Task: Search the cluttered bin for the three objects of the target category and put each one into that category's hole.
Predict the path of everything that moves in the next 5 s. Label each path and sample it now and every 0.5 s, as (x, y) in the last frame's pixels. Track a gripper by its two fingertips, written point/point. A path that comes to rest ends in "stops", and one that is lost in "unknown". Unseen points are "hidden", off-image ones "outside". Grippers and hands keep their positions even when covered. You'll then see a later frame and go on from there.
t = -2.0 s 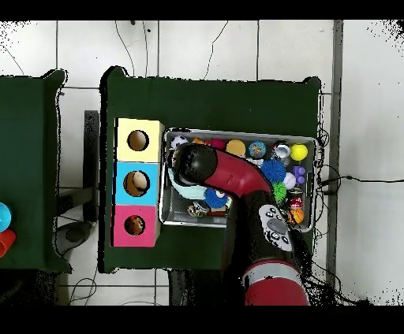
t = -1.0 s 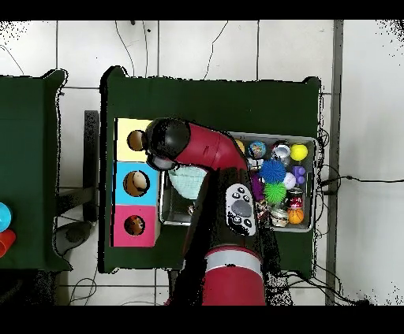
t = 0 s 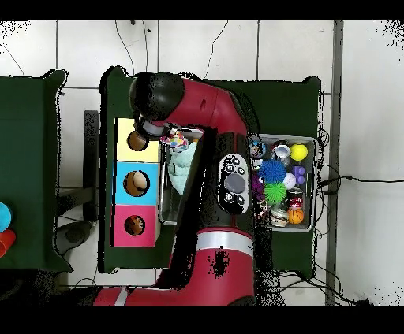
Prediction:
multicoloured polka-dot cloth: (175, 140) (162, 132) (149, 129) (141, 131) (140, 134) (142, 138) (149, 139) (157, 137) (160, 137) (160, 139) hidden
robot gripper: (169, 134)/(176, 137) (155, 124)/(163, 126) (141, 121)/(149, 124) (131, 124)/(139, 127) (129, 128)/(137, 131) (131, 133)/(139, 135) (140, 134)/(147, 136) (147, 133)/(155, 135) (151, 132)/(158, 135) (150, 134)/(157, 137) (146, 142)/(154, 144)

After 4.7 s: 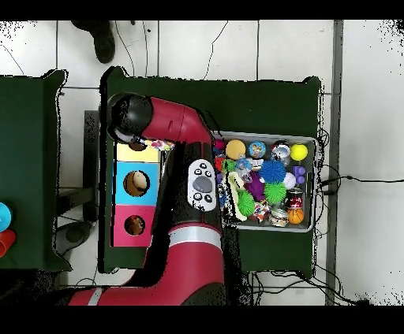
multicoloured polka-dot cloth: (158, 142) hidden hidden hidden (155, 142) (155, 142) (154, 142) (154, 142) (154, 142) (154, 143) (151, 149)
robot gripper: (147, 137)/(155, 140) (145, 145)/(153, 148) (143, 149)/(151, 151) (139, 147)/(146, 150) (136, 145)/(143, 147) (135, 144)/(143, 146) (134, 143)/(141, 146) (133, 143)/(141, 146) (133, 143)/(141, 146) (131, 144)/(139, 147) (127, 149)/(136, 152)

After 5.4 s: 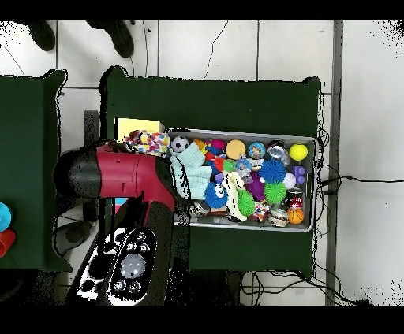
robot gripper: (123, 146)/(134, 153) (123, 146)/(134, 152) (131, 144)/(142, 150) (148, 147)/(160, 154) (147, 150)/(158, 156) (144, 152)/(155, 158) (143, 152)/(155, 158) (143, 152)/(155, 158) (143, 152)/(155, 158) (141, 152)/(154, 158) (139, 153)/(152, 158)

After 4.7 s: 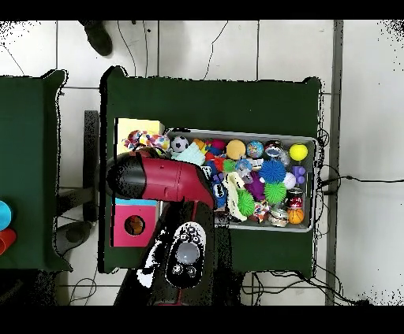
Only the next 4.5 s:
robot gripper: (140, 153)/(153, 158) (138, 153)/(151, 158) (138, 153)/(151, 158) (136, 152)/(149, 157) (133, 148)/(146, 153) (131, 142)/(144, 147) stops

